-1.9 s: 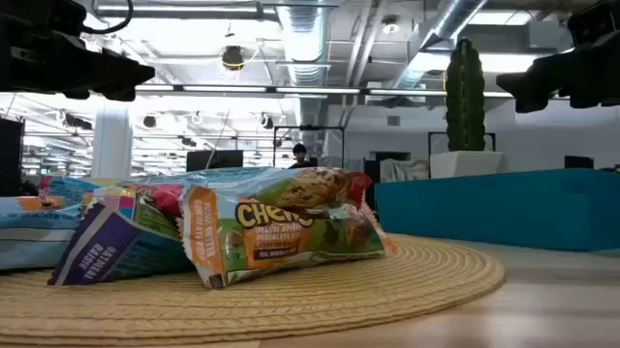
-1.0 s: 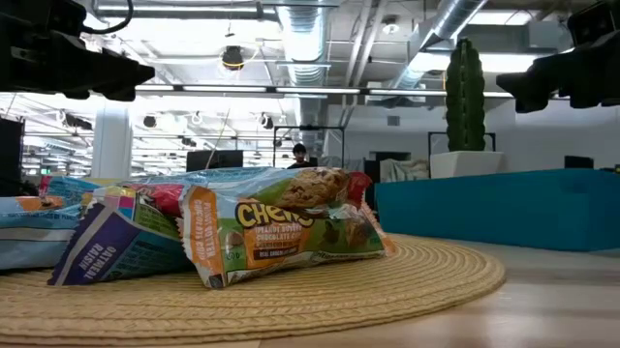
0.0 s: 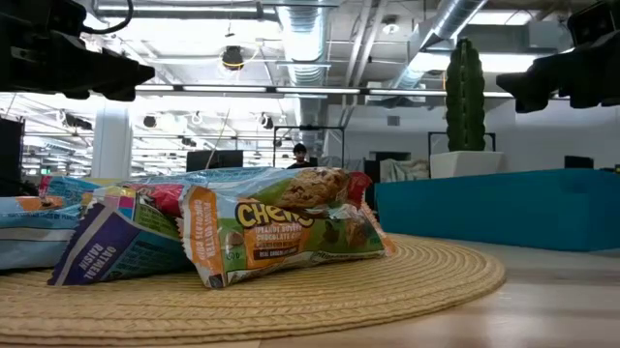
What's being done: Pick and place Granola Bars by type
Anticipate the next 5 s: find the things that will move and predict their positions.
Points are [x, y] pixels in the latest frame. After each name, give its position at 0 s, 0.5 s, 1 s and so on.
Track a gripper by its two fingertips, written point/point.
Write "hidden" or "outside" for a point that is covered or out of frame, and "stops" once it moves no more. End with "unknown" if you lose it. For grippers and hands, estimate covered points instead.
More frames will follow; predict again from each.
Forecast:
robot's left gripper: [153, 74]/[139, 70] [151, 78]/[137, 64] [160, 106]/[151, 96] [119, 108]/[90, 100] outside outside outside outside outside outside outside

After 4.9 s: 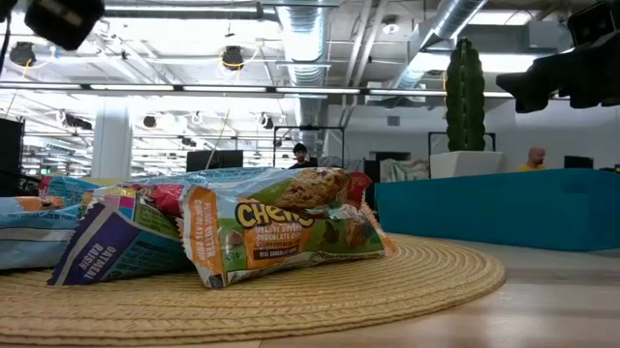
light blue granola bar with red ends 1: hidden hidden [177, 52] [186, 94] [178, 118] [157, 131] [137, 144] hidden hidden hidden hidden
robot's left gripper: outside outside [186, 63]/[185, 62] [201, 104]/[201, 104] [176, 125]/[177, 125] [154, 136]/[156, 136] [137, 148]/[139, 148] [118, 181]/[120, 182] [106, 194]/[107, 195] [101, 191]/[109, 194] [123, 182]/[132, 185]

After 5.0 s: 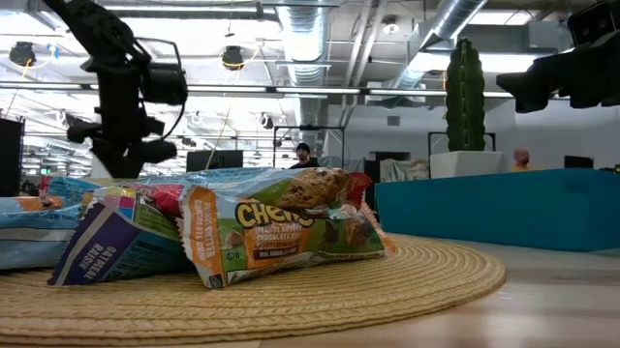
robot's left gripper: [123, 182]/[132, 185] [176, 130]/[184, 129] [206, 105]/[210, 103] [203, 85]/[198, 78] [186, 63]/[175, 49] [207, 99]/[203, 83] [188, 153]/[195, 145] [157, 178]/[168, 172] [152, 200]/[163, 196] [151, 209]/[162, 206] [149, 230]/[159, 228]

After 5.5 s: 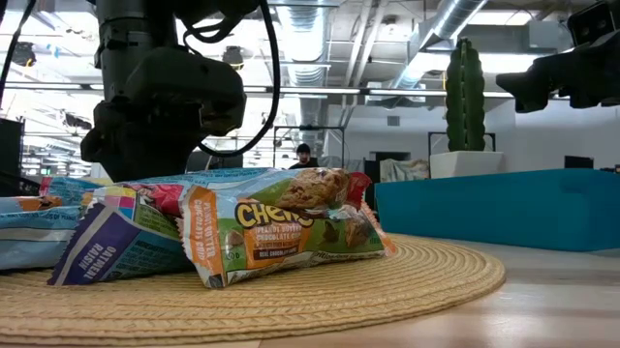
light blue granola bar with red ends 2: [170, 195] [174, 193] [204, 165] [258, 84] [258, 63] [251, 72] [207, 106] [170, 118] hidden hidden hidden
robot's left gripper: [153, 232]/[162, 231] [164, 230]/[165, 230] [220, 183]/[221, 182] [276, 72]/[277, 71] [271, 29]/[271, 28] [265, 68]/[266, 68] [215, 109]/[216, 110] [156, 120]/[157, 120] [139, 137]/[140, 137] [137, 181]/[138, 181] [133, 189]/[135, 190]

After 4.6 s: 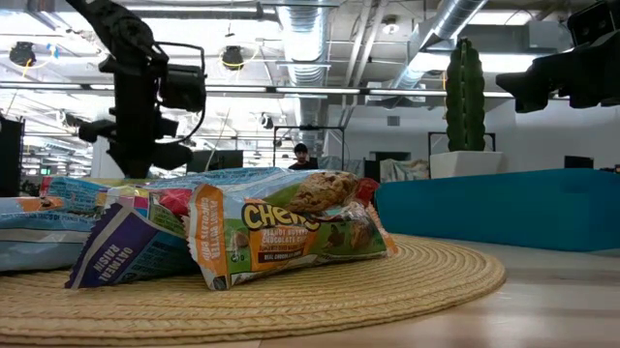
robot's left gripper: [136, 186]/[136, 187] [133, 188]/[136, 190] [130, 188]/[139, 191] [167, 179]/[175, 181] [214, 129]/[221, 128] [238, 99]/[244, 97] [238, 103]/[240, 99] [182, 79]/[171, 63] [158, 123]/[150, 111] [127, 171]/[117, 166] [122, 197]/[112, 196]

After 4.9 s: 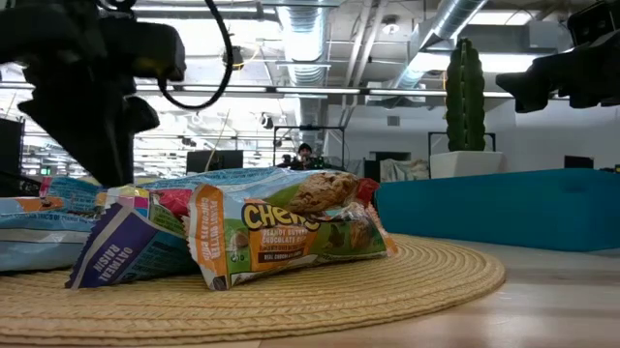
light blue granola bar with red ends 3: [89, 198] [92, 203] [98, 206] [161, 182] [270, 109] [315, 51] [314, 66] [303, 92] [280, 111] [239, 134] [197, 157]
robot's left gripper: [125, 191]/[114, 190] [113, 213]/[101, 215] [111, 217]/[107, 218] [156, 201]/[156, 201] [277, 105]/[277, 105] [313, 48]/[313, 47] [311, 75]/[311, 75] [300, 99]/[300, 99] [285, 117]/[285, 117] [242, 125]/[242, 125] [185, 157]/[185, 157]

